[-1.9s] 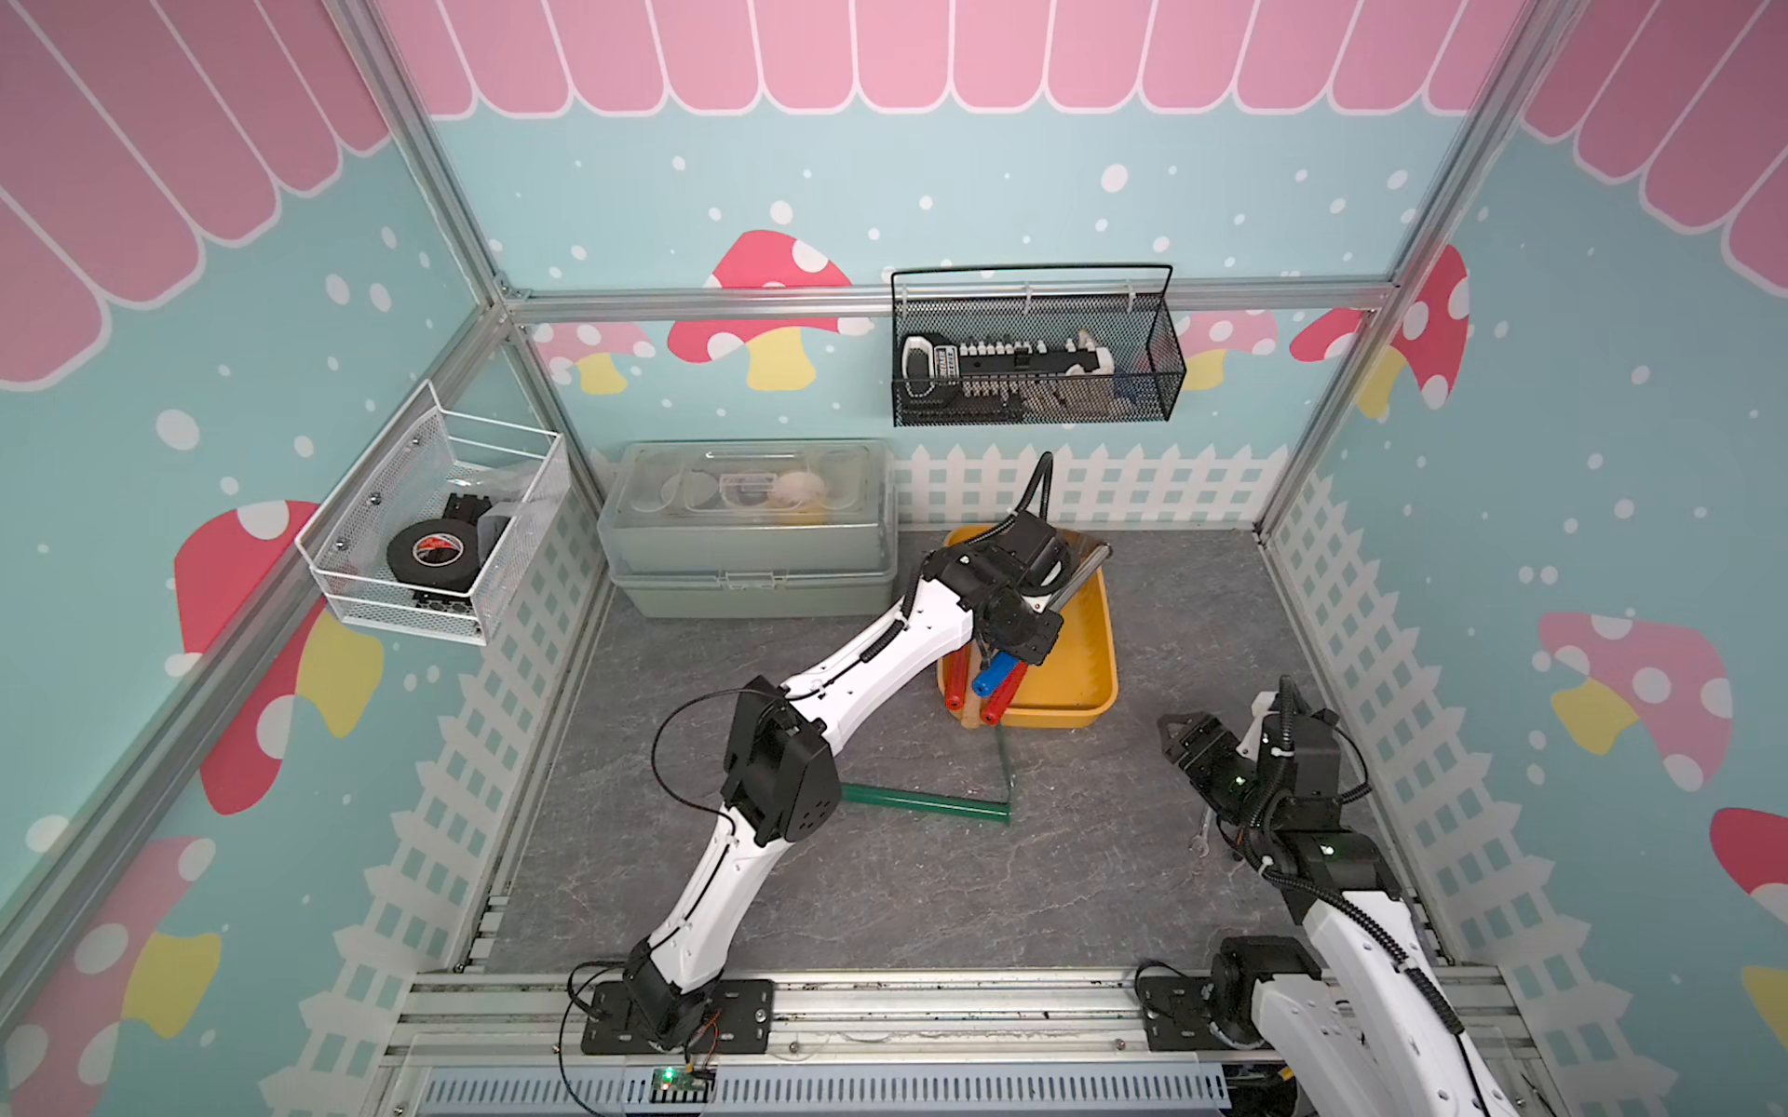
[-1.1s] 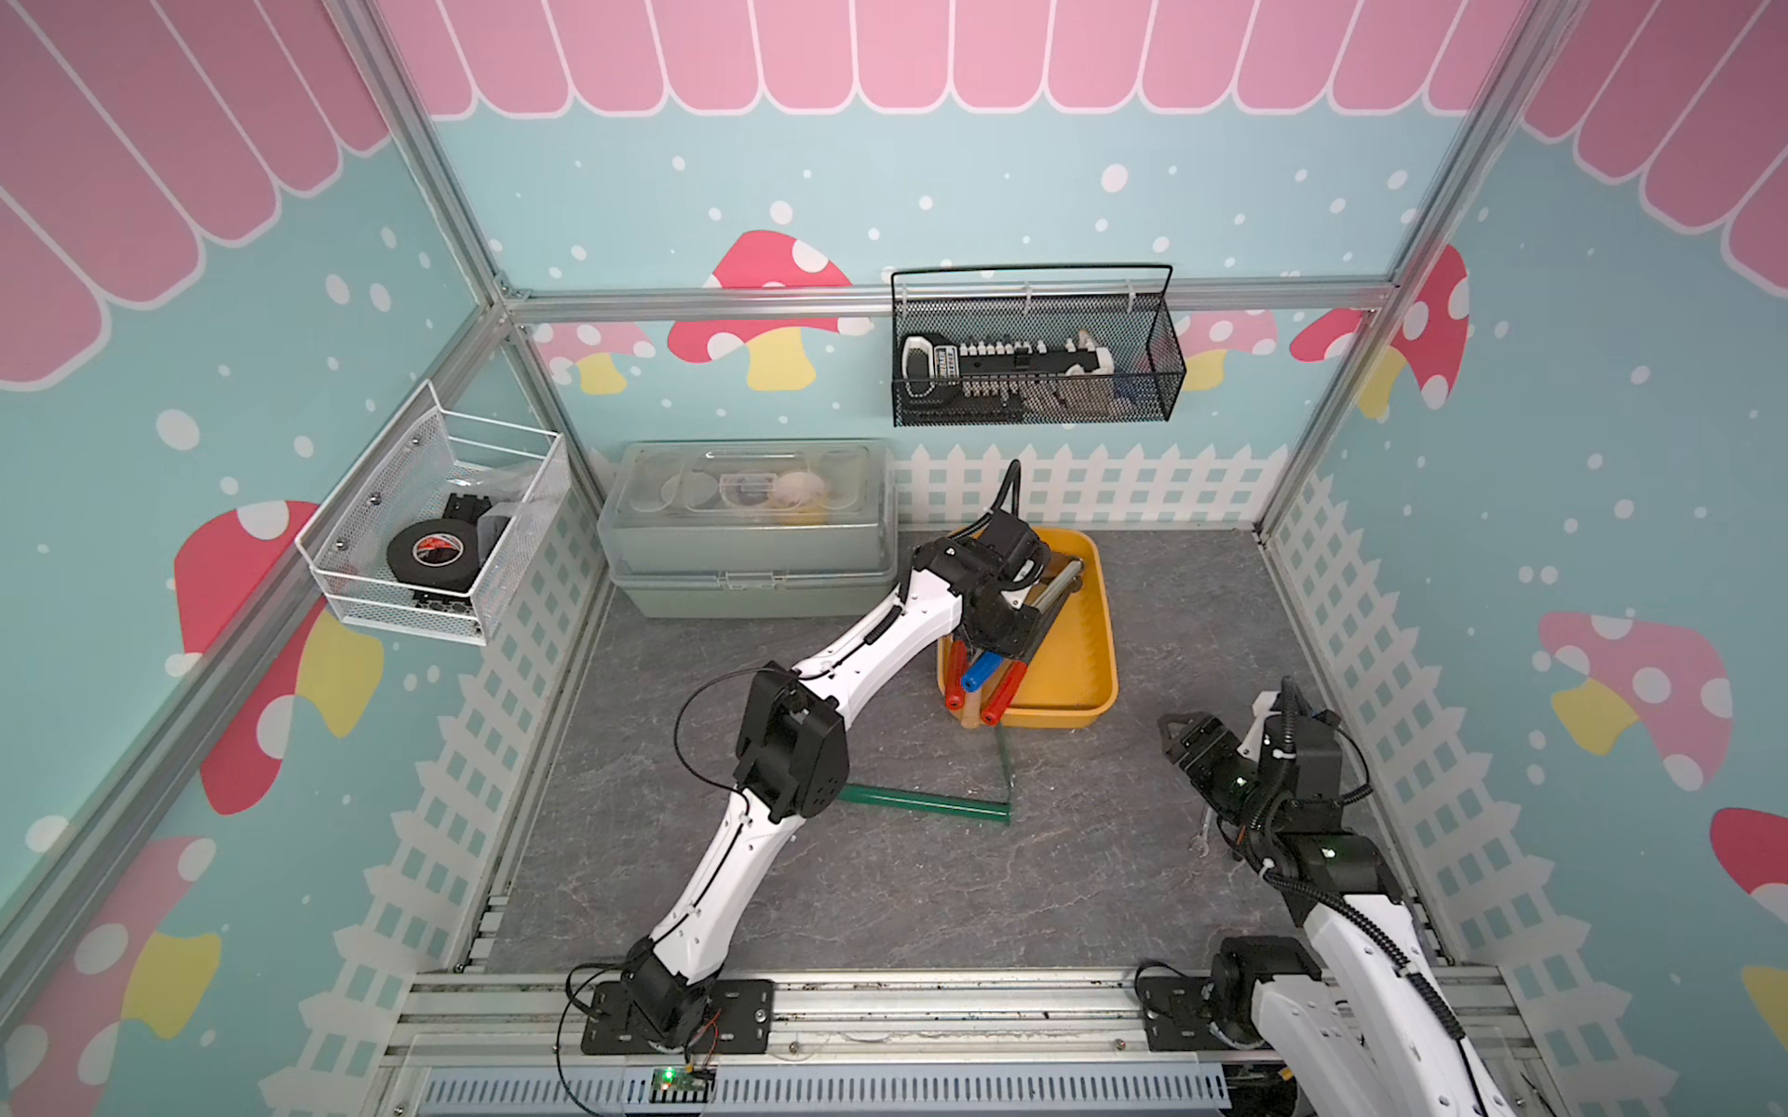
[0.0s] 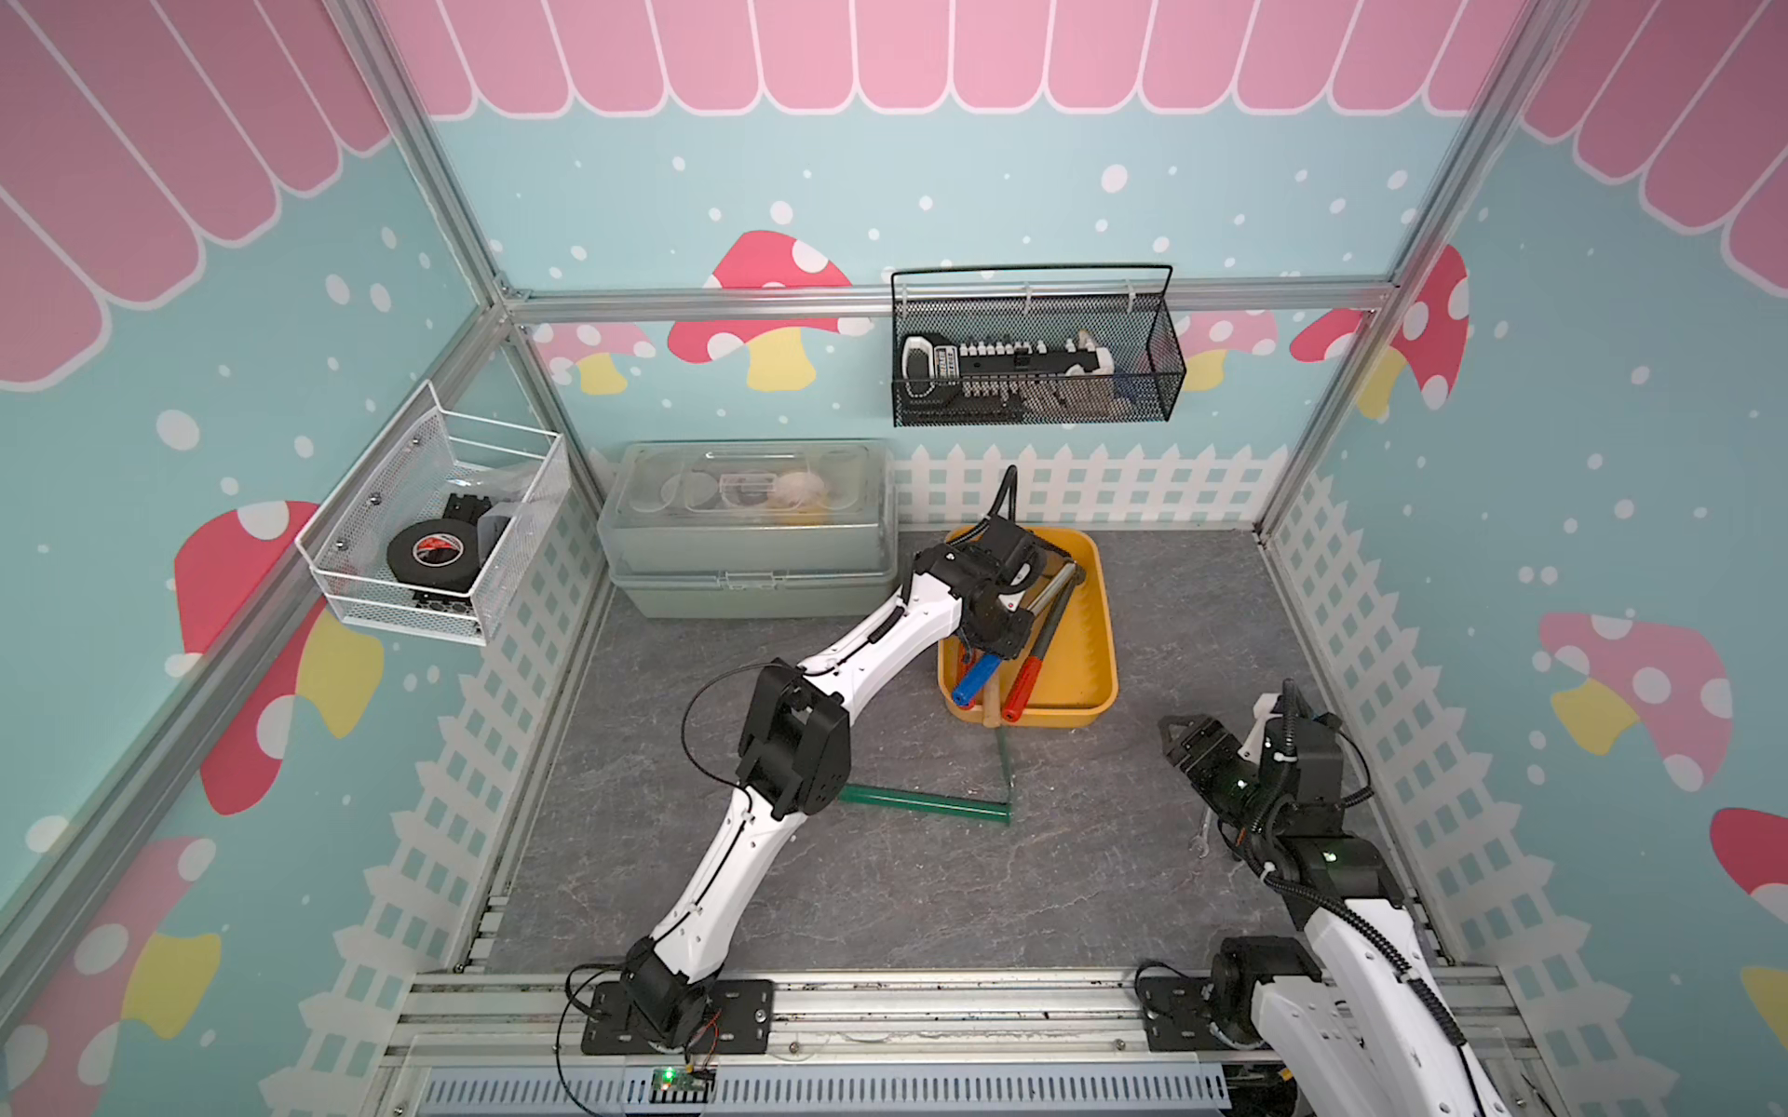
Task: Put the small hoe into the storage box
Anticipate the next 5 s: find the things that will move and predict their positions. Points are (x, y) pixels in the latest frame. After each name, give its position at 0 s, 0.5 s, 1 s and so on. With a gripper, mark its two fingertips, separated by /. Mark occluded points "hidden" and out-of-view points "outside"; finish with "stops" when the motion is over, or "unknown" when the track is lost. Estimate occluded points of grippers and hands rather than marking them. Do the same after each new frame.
robot's left gripper: (1000, 641)/(1016, 647) (997, 641)/(1016, 649) (984, 607)/(1010, 617) (947, 640)/(973, 650) (895, 686)/(922, 695) (865, 703)/(894, 712) (858, 715)/(886, 722) (859, 715)/(887, 723) stops
robot's right gripper: (1164, 720)/(1197, 757) (1164, 722)/(1196, 759) (1152, 728)/(1189, 760) (1106, 736)/(1147, 754) (1060, 746)/(1104, 750) (1020, 758)/(1066, 756) (1003, 766)/(1044, 761) (999, 771)/(1024, 768) (1004, 770)/(1013, 769) (1007, 770)/(1009, 770) (1034, 775)/(1036, 775)

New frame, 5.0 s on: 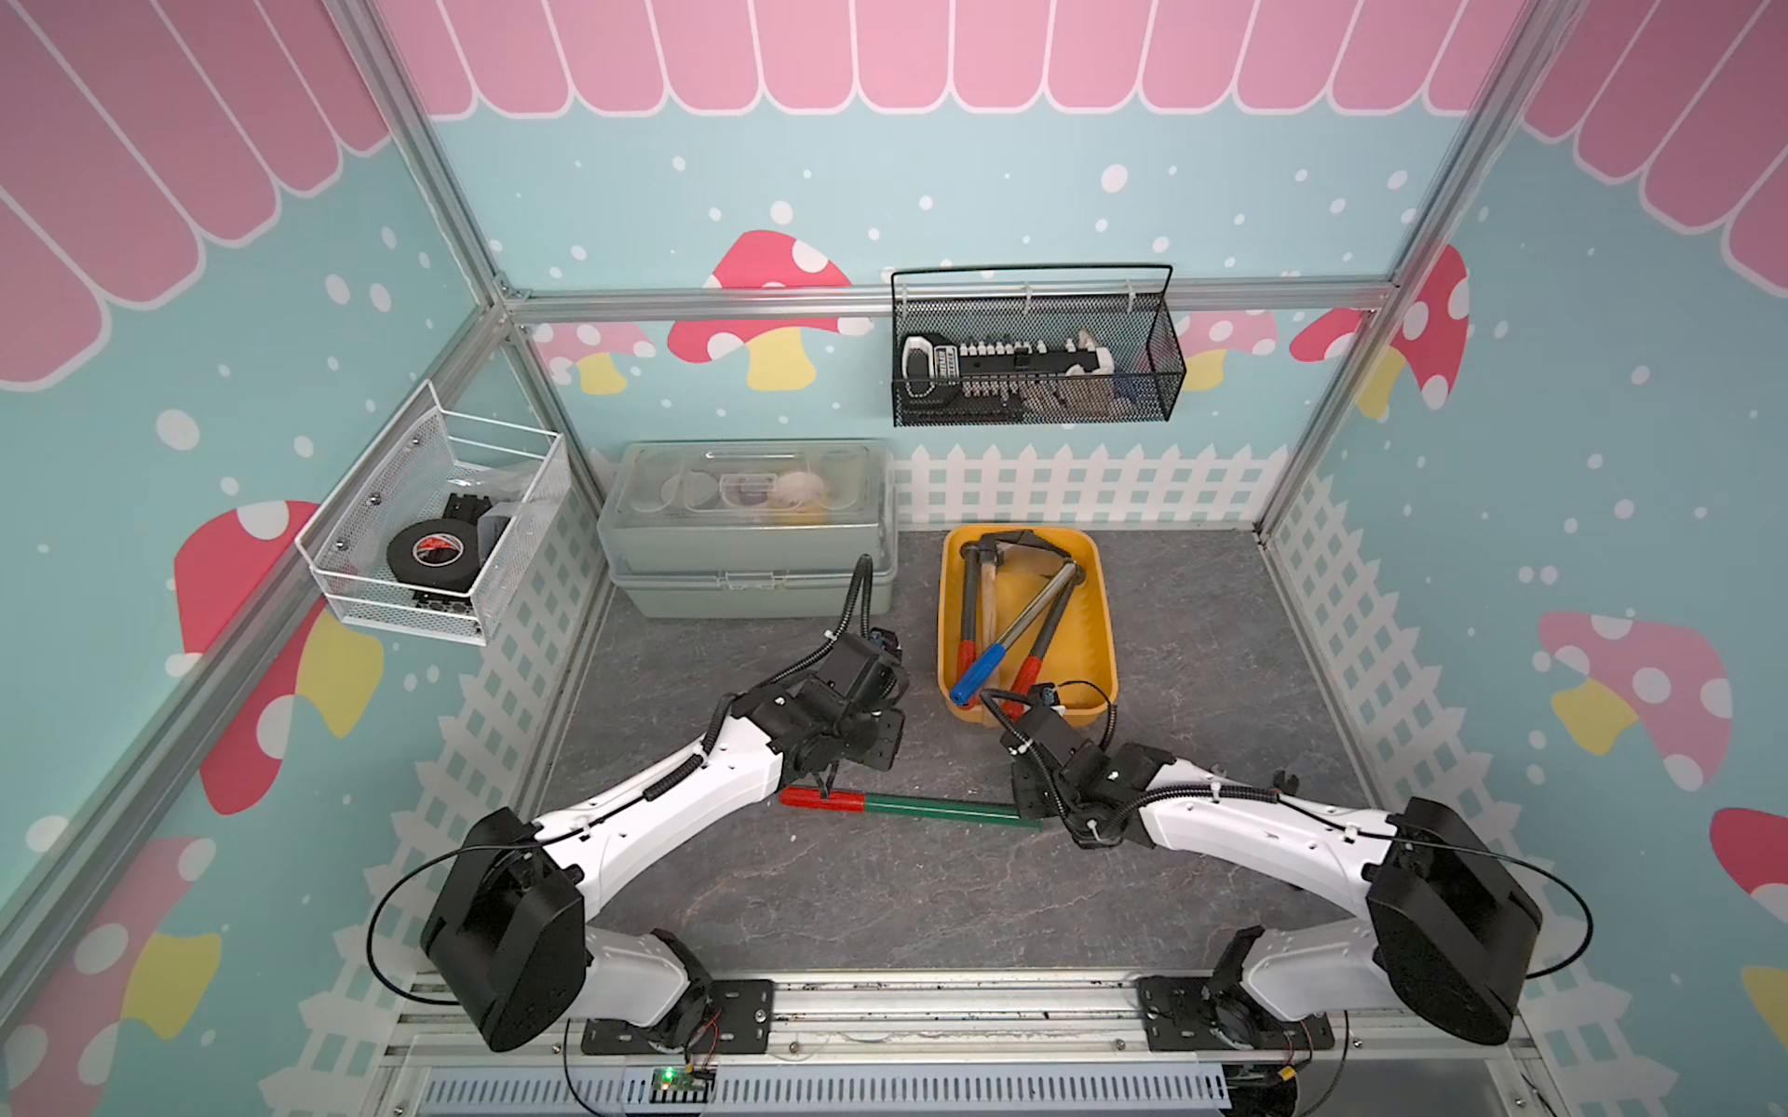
green hoe with red grip: (925, 799) (953, 813) (986, 813) (994, 818) (997, 816) (997, 815) (1006, 810) (1014, 807) (1016, 806) (1023, 801) (1037, 807)
robot's left gripper: (870, 724)/(897, 733) (916, 757)/(940, 774) (934, 783)/(957, 804) (942, 801)/(964, 824) (947, 810)/(968, 834) (944, 809)/(964, 833) (938, 806)/(958, 830) (942, 799)/(961, 825) (949, 796)/(967, 822) (965, 808)/(978, 827) (981, 823)/(990, 838)
robot's right gripper: (1034, 775)/(1036, 775) (1065, 784)/(1067, 783) (1100, 781)/(1102, 780) (1102, 789)/(1104, 789) (1102, 782)/(1108, 781) (1099, 778)/(1123, 775) (1110, 770)/(1121, 769) (1113, 758)/(1139, 756) (1102, 754)/(1146, 751) stops

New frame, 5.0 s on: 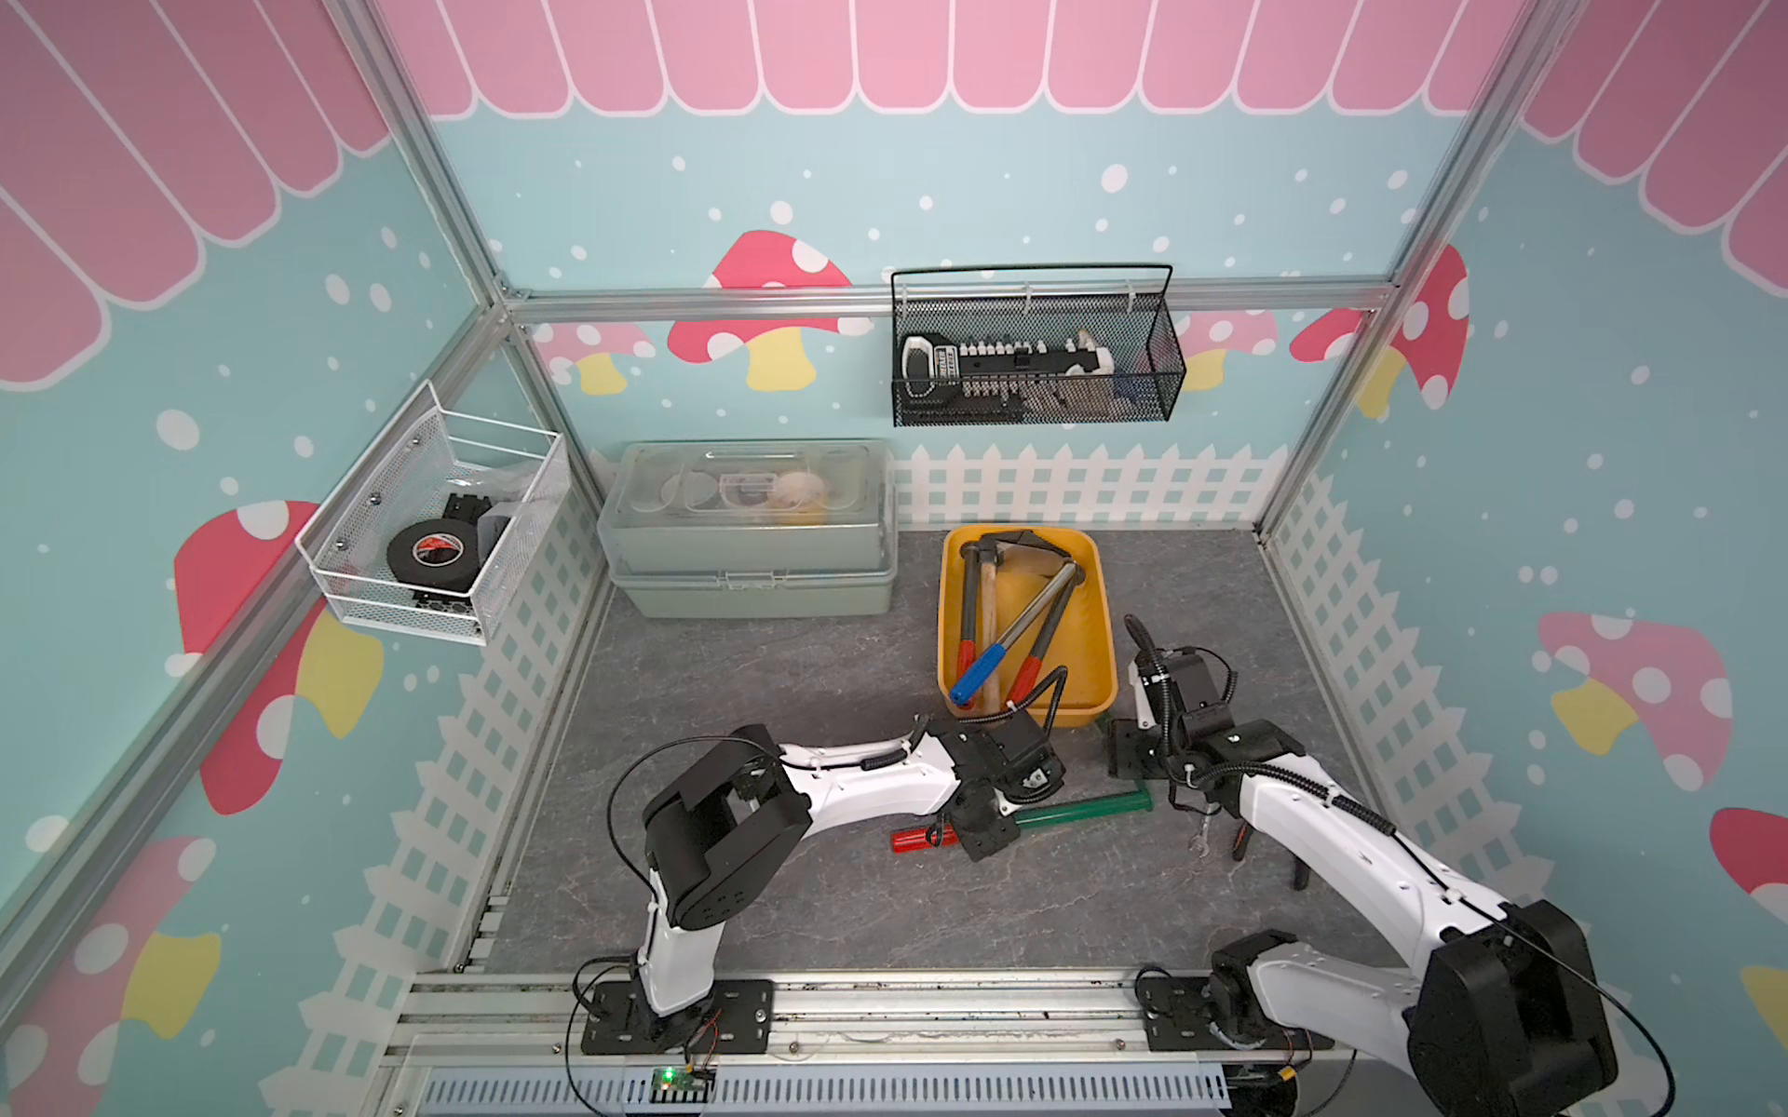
green hoe with red grip: (1037, 807) (1056, 815) (1066, 811) (1085, 805) (1103, 808) (1113, 812) (1116, 819) stops
robot's left gripper: (981, 823)/(990, 838) (995, 841)/(1002, 853) (1007, 842)/(1012, 853) (1035, 830)/(1041, 839) (1059, 832)/(1065, 841) (1075, 837)/(1081, 845) (1092, 857)/(1092, 857) (1089, 854)/(1098, 866) (1082, 853)/(1096, 872) (1076, 862)/(1092, 880) (1073, 878)/(1090, 894)
robot's right gripper: (1105, 744)/(1147, 744) (1104, 762)/(1147, 769) (1094, 783)/(1134, 798) (1084, 791)/(1117, 814) (1084, 790)/(1114, 817) (1091, 795)/(1113, 821) (1105, 806)/(1114, 819) (1109, 806)/(1116, 817) (1117, 811)/(1124, 822) stops

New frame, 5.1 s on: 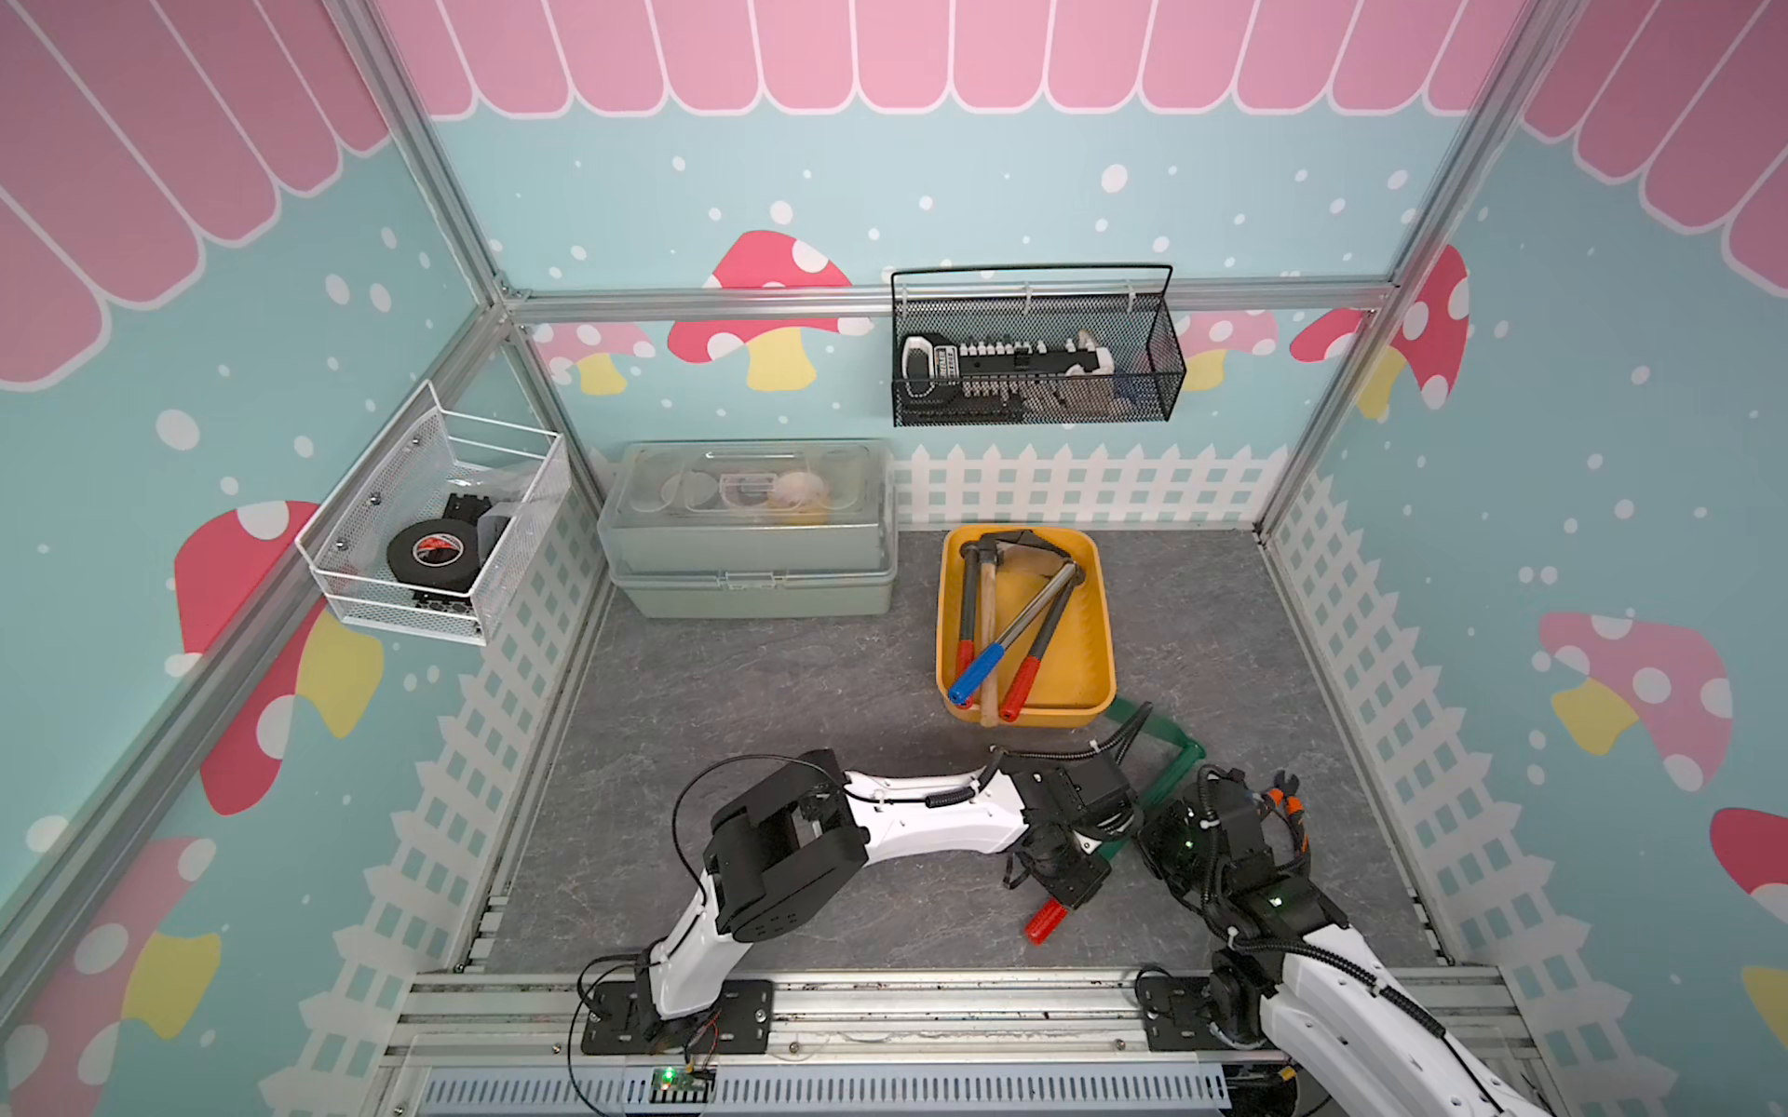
green hoe with red grip: (1126, 821) (1127, 820) (1129, 818) (1133, 816) (1148, 802) (1166, 786) (1169, 765) (1166, 743) (1161, 715) (1153, 680) (1131, 634)
robot's left gripper: (1069, 882)/(1086, 898) (1073, 887)/(1091, 902) (1075, 891)/(1089, 901) (1078, 890)/(1091, 901) (1082, 876)/(1095, 887) (1103, 847)/(1117, 858) (1115, 811)/(1128, 822) (1116, 782)/(1128, 794) (1119, 759)/(1131, 771) (1105, 725)/(1117, 736) (1090, 672)/(1103, 682)
robot's right gripper: (1125, 812)/(1131, 822) (1126, 809)/(1132, 820) (1128, 807)/(1134, 818) (1132, 807)/(1139, 819) (1136, 792)/(1154, 822) (1144, 777)/(1166, 815) (1158, 776)/(1181, 816) (1174, 779)/(1197, 820) (1180, 781)/(1203, 822) (1186, 780)/(1213, 821) (1186, 772)/(1215, 812)

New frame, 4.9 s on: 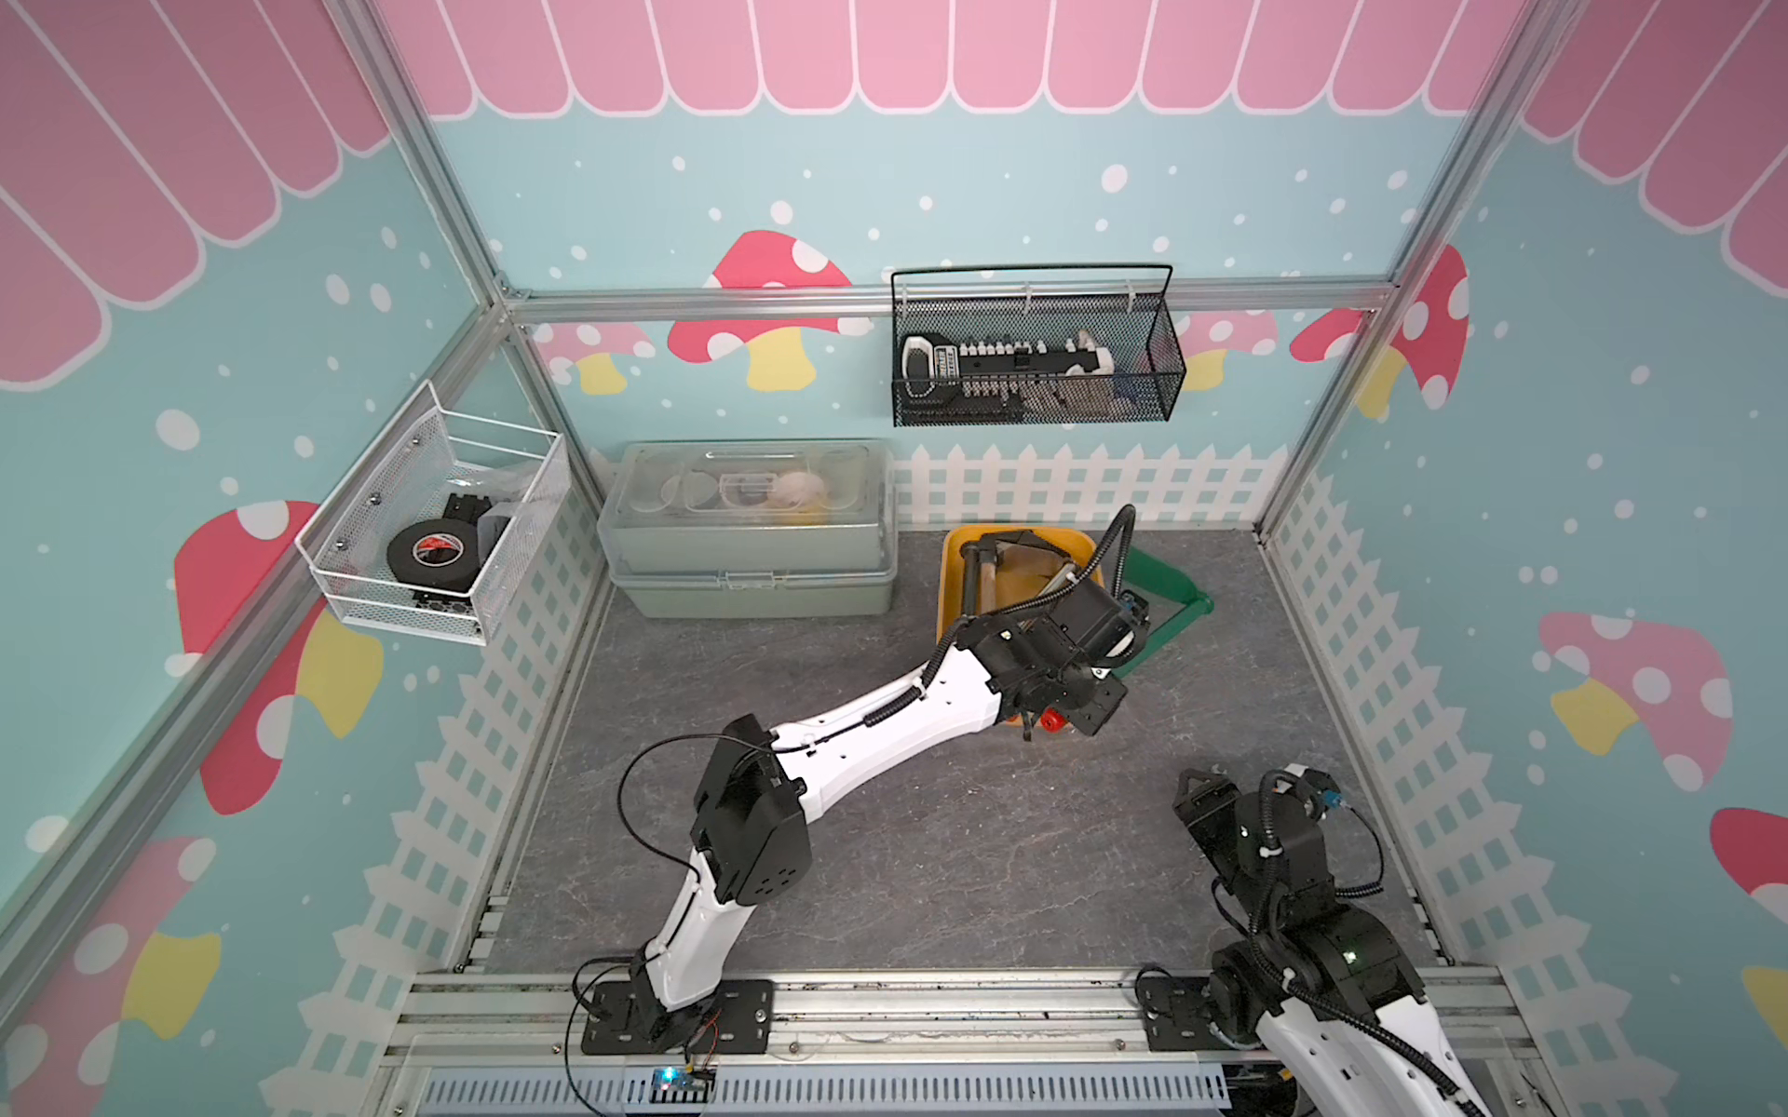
green hoe with red grip: (1140, 642) (1095, 600) (1042, 595) (1028, 589) (1037, 584) (1031, 595) (1026, 600) (1024, 603) stops
robot's left gripper: (1091, 685)/(1104, 696) (1057, 650)/(1071, 657) (1011, 643)/(1025, 648) (999, 634)/(1012, 635) (1008, 627)/(1021, 627) (1005, 636)/(1017, 636) (1000, 644)/(1012, 644) (993, 645)/(1004, 645) (990, 644)/(1001, 645) (978, 650)/(995, 651) (969, 645)/(990, 647)

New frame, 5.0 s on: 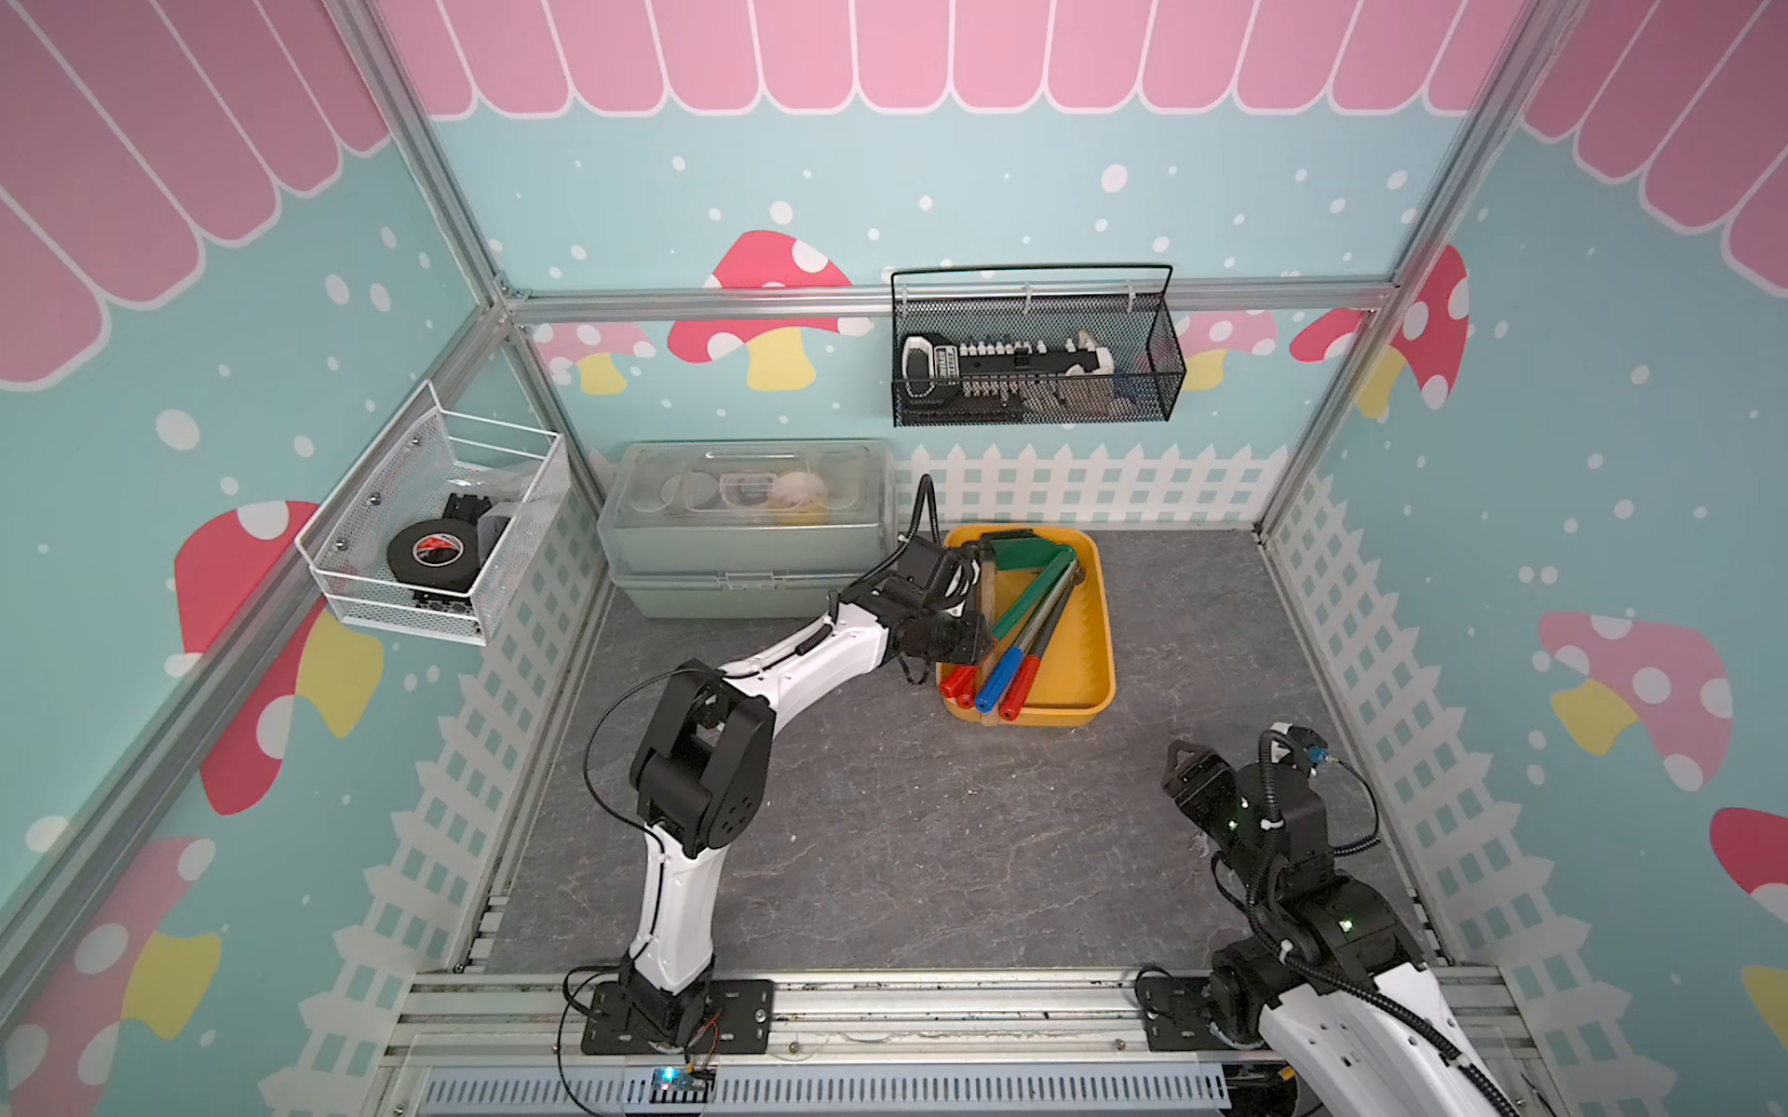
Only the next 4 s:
robot's left gripper: (969, 645)/(990, 647) (945, 629)/(976, 635) (882, 613)/(945, 625) (789, 623)/(853, 625) (717, 649)/(783, 653) (703, 664)/(769, 664) (683, 675)/(750, 666) stops
robot's right gripper: (1175, 744)/(1216, 780) (1161, 732)/(1227, 763) (1155, 712)/(1231, 732) (1158, 696)/(1236, 709) (1178, 679)/(1256, 692) (1201, 676)/(1277, 691) (1181, 683)/(1256, 695) stops

